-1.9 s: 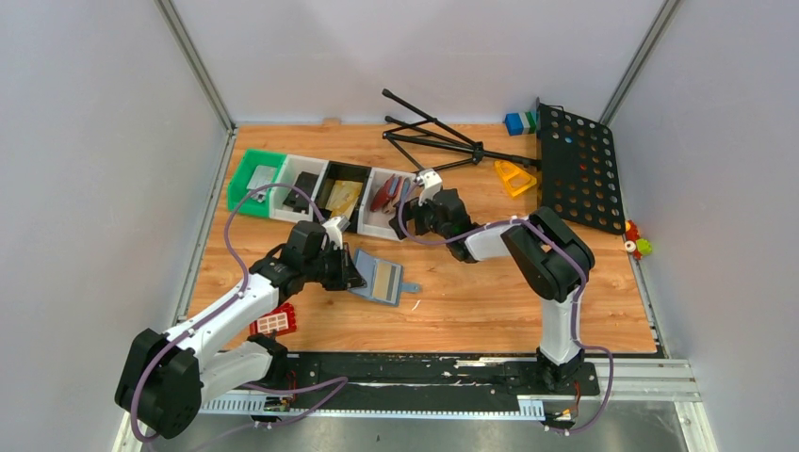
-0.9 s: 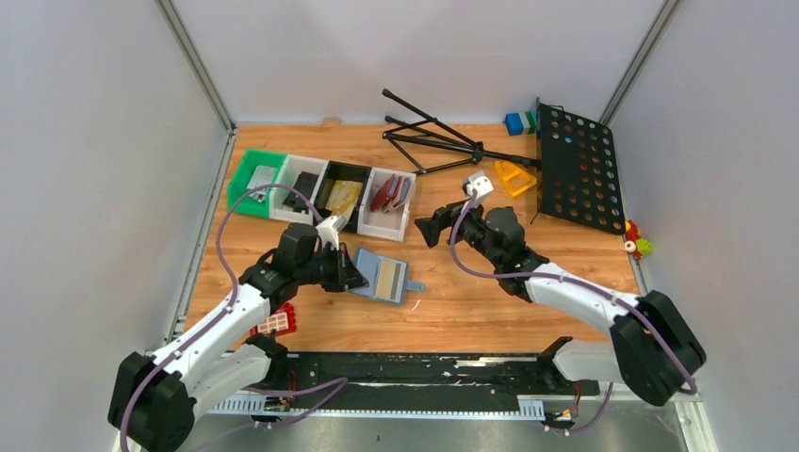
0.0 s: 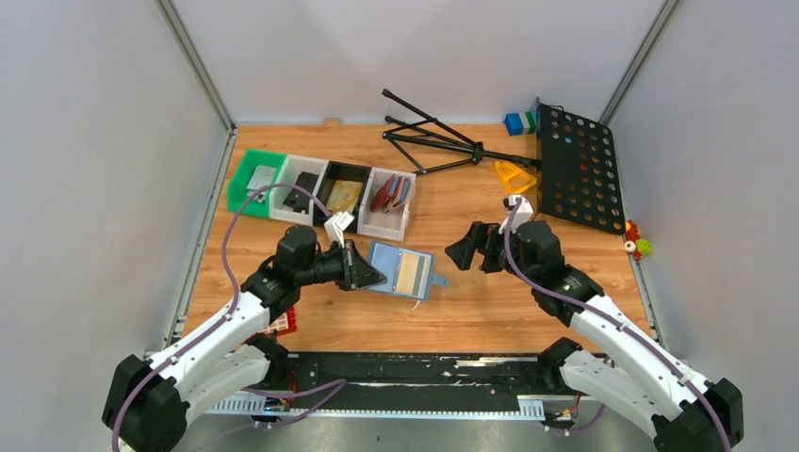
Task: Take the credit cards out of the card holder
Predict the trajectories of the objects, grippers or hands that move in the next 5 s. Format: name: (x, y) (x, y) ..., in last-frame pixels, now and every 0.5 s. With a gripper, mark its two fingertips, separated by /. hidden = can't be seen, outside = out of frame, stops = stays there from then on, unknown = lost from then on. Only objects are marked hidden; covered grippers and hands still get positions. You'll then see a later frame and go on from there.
blue card holder: (401, 271) (403, 261) (406, 254) (408, 253) (409, 255) (409, 257) (408, 258) (407, 260) (404, 261) stops
gold credit card: (412, 273) (415, 262) (418, 254) (420, 253) (422, 255) (421, 257) (420, 259) (419, 261) (416, 262) stops
robot's left gripper: (386, 278)/(386, 278) (388, 274)/(388, 274) (393, 264)/(393, 264) (394, 263)/(394, 263) (395, 265)/(395, 265) (395, 267)/(395, 267) (394, 269)/(394, 269) (393, 270)/(393, 270) stops
robot's right gripper: (446, 250)/(476, 248) (438, 269)/(462, 268) (436, 273)/(451, 273) (432, 262)/(441, 263) (425, 263)/(432, 264) (428, 264)/(430, 264) (429, 266)/(430, 266) (429, 266)/(439, 265) (448, 260)/(466, 256) (451, 269)/(473, 266) (441, 281)/(460, 278)

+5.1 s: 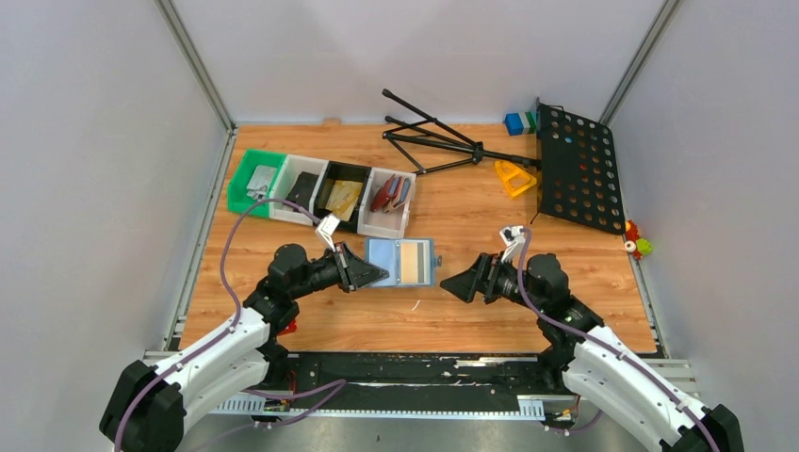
robot's left gripper: (387, 272)/(387, 272) (389, 268)/(389, 268) (390, 264)/(390, 264) (391, 264)/(391, 264) (392, 265)/(392, 265) (393, 267)/(393, 267) (396, 269)/(396, 269) (396, 271)/(396, 271) (398, 276)/(398, 276) (399, 279)/(399, 279) (400, 284)/(409, 286)
robot's right gripper: (441, 283)/(460, 279) (432, 291)/(444, 285) (420, 282)/(430, 277) (421, 262)/(429, 261) (429, 261)/(434, 261) (430, 264)/(431, 263) (428, 266)/(429, 266) (426, 270)/(428, 270) (424, 273)/(426, 272) stops

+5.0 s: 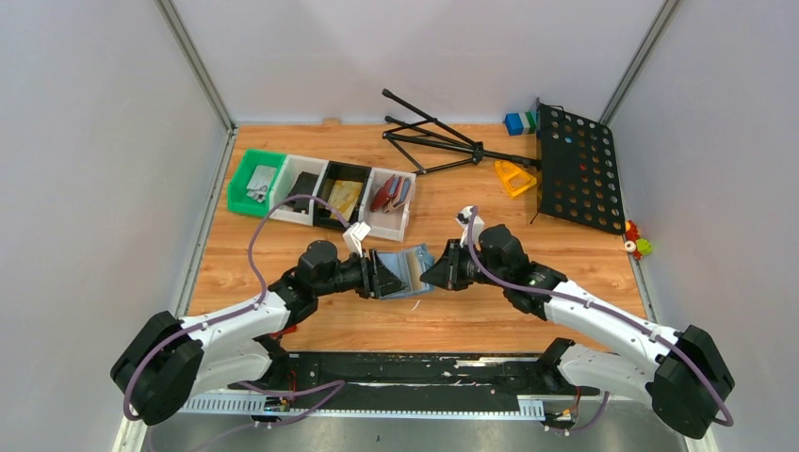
gold credit card: (408, 270) (398, 272) (392, 275) (398, 281) (398, 281) (399, 281) (401, 276) (399, 274) stops
robot's left gripper: (400, 284)/(409, 286) (400, 285)/(415, 288) (400, 284)/(409, 285) (396, 284)/(404, 285) (395, 283)/(402, 283) (391, 284)/(402, 285) (392, 281)/(398, 283) (393, 283)/(397, 285) (395, 287)/(396, 287) stops
robot's right gripper: (422, 277)/(423, 277) (417, 281)/(419, 281) (419, 280)/(421, 279) (429, 285)/(431, 285) (429, 285)/(431, 285) (432, 287)/(433, 287) (433, 284)/(434, 284) (433, 283)/(434, 283) (433, 281)/(434, 281) (448, 282)/(452, 283) (442, 278)/(448, 276)

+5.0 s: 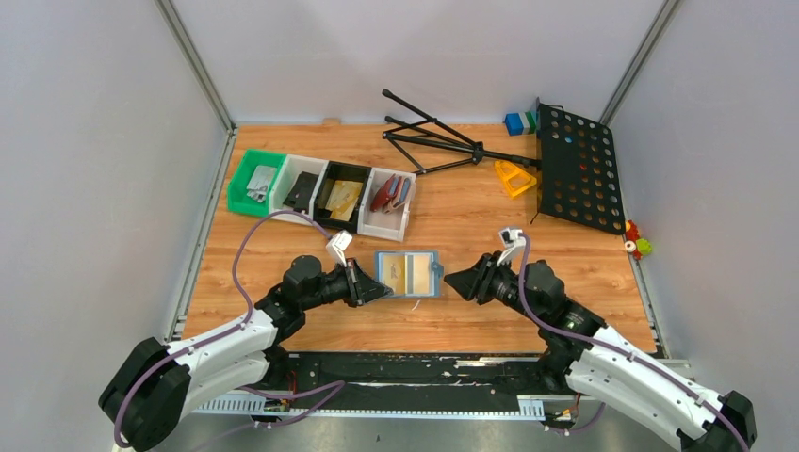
blue card holder: (407, 273) (409, 271) (409, 268) (410, 267) (411, 266) (410, 267) (405, 267) (393, 276) (379, 291) (358, 299) (354, 299)
gold credit card: (393, 273) (396, 271) (398, 268) (398, 267) (399, 266) (403, 267) (412, 268) (426, 268) (421, 256) (373, 230) (349, 208)
robot's left gripper: (391, 290)/(391, 290) (393, 289)/(393, 289) (396, 284)/(396, 284) (396, 284)/(396, 284) (396, 283)/(396, 283) (395, 283)/(395, 283) (391, 284)/(391, 284) (383, 288)/(383, 288) (366, 303)/(366, 303) (340, 314)/(340, 314) (338, 312)/(338, 312)
robot's right gripper: (445, 278)/(451, 277) (417, 274)/(420, 273) (415, 277)/(419, 276) (409, 277)/(411, 276) (407, 273)/(407, 273) (412, 275)/(412, 275) (418, 277)/(419, 277) (435, 281)/(436, 281) (429, 267)/(430, 267) (384, 241)/(385, 241) (348, 212)/(349, 212)

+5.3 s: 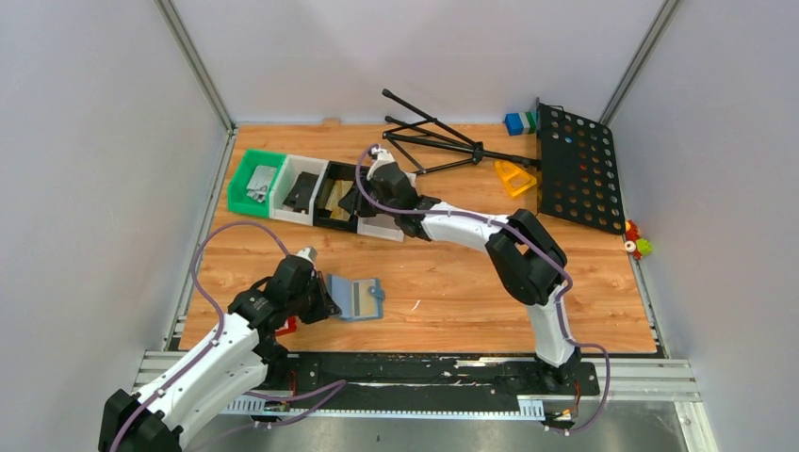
blue card holder: (355, 298) (358, 293) (364, 288) (372, 284) (382, 278) (391, 270) (396, 261) stops
robot's left gripper: (339, 311)/(339, 311) (343, 304)/(343, 304) (348, 301)/(348, 301) (359, 295)/(359, 295) (369, 291)/(369, 291) (378, 283)/(378, 283) (383, 274)/(383, 274) stops
robot's right gripper: (341, 202)/(347, 202) (366, 219)/(378, 216) (402, 255)/(416, 250) (406, 266)/(433, 257) (418, 275)/(445, 266) (423, 282)/(448, 273) (428, 289)/(450, 285) (428, 285)/(447, 282) (425, 276)/(439, 276) (429, 273)/(437, 275) (424, 272)/(428, 274)

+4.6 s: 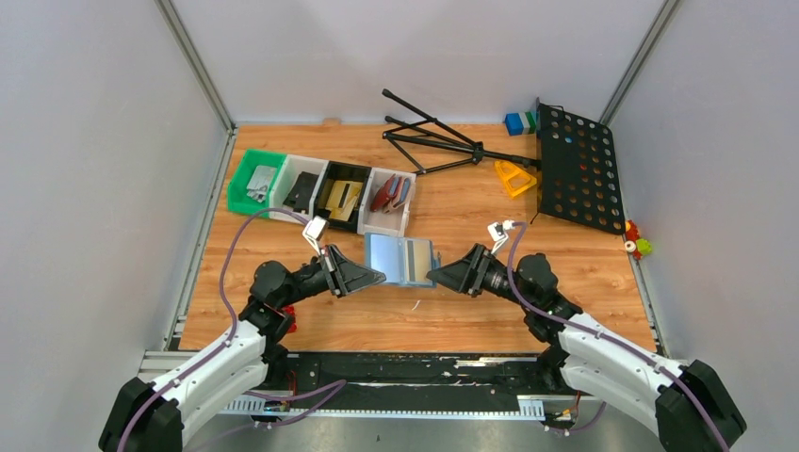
blue card holder: (399, 260) (401, 263) (402, 265) (403, 268) (402, 271) stops
robot's right gripper: (428, 273)/(436, 275) (425, 272)/(427, 274) (429, 274)/(429, 274) (430, 277)/(430, 277) (430, 280)/(431, 280) (428, 278)/(428, 278) (429, 278)/(433, 278) (430, 281)/(441, 282) (432, 287)/(446, 289) stops

